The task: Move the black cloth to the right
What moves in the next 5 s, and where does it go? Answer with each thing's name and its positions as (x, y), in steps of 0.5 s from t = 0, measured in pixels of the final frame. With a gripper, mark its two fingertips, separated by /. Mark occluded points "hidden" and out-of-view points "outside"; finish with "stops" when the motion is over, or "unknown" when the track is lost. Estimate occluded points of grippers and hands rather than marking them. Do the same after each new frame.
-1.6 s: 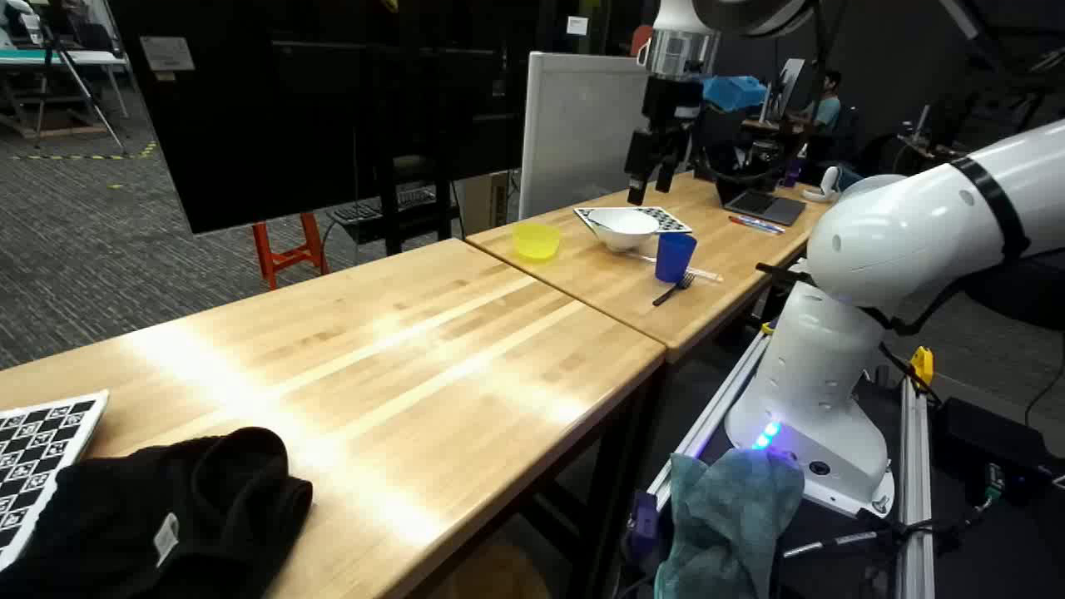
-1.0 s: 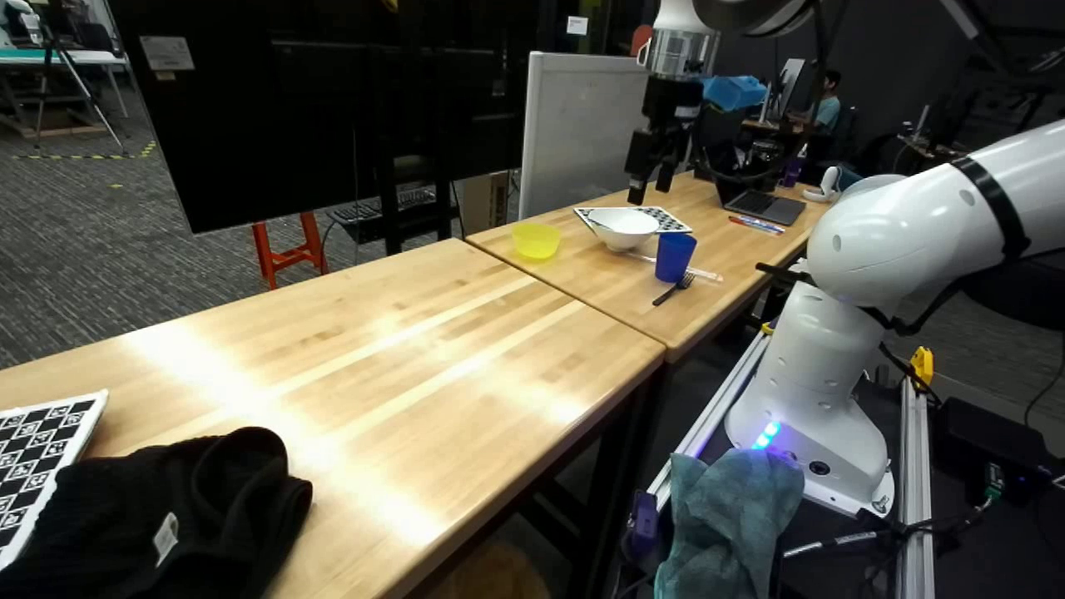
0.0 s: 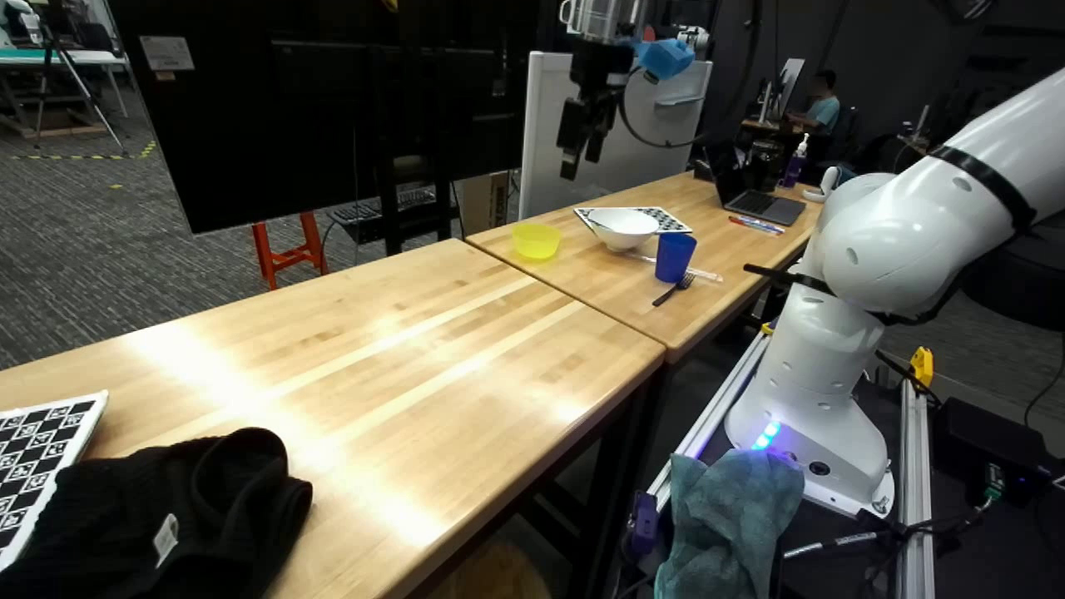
gripper: (588, 163)/(567, 179) (510, 172)/(487, 189) (400, 202)/(363, 224) (306, 243)/(257, 273) (275, 299)/(224, 337) (260, 323)/(200, 365) (229, 368)/(182, 415) (210, 387)/(166, 431) (196, 411)/(126, 457) (176, 450)/(94, 504) (178, 457)/(100, 506)

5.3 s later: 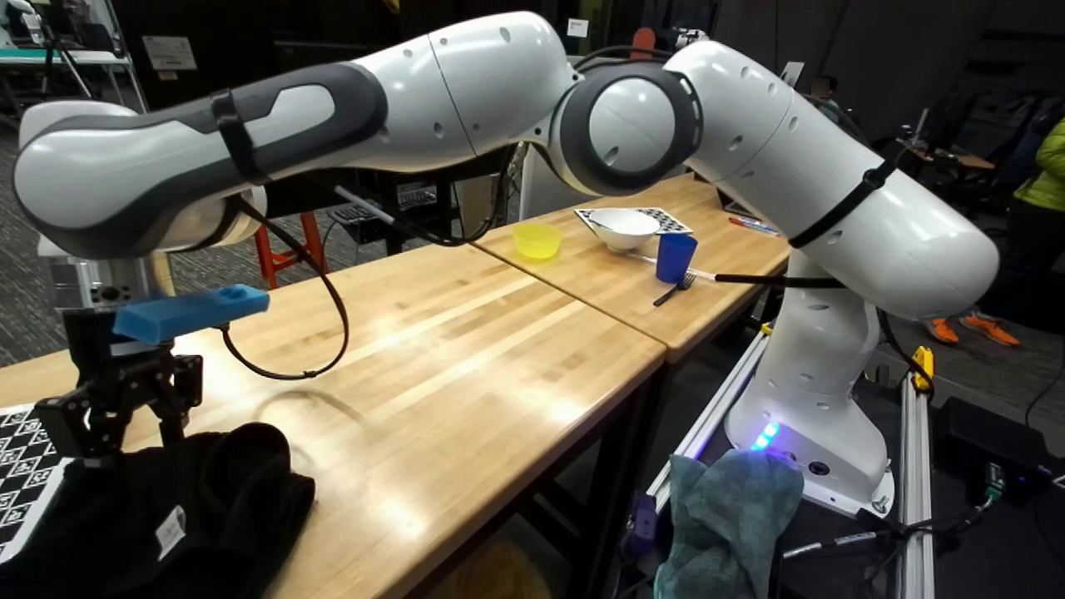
black cloth: (156, 531) (156, 528) (160, 521) (177, 509) (207, 493) (264, 474) (329, 451) (405, 423) (485, 400) (540, 380) (572, 364)
gripper: (174, 451)/(117, 483) (148, 455)/(136, 461) (173, 443)/(167, 446) (213, 424)/(207, 427) (261, 407)/(255, 409) (313, 391)/(309, 394) (369, 376)/(365, 379) (431, 360)/(428, 362) (499, 347)/(497, 350) (558, 331)/(555, 333) (606, 292)/(594, 305)

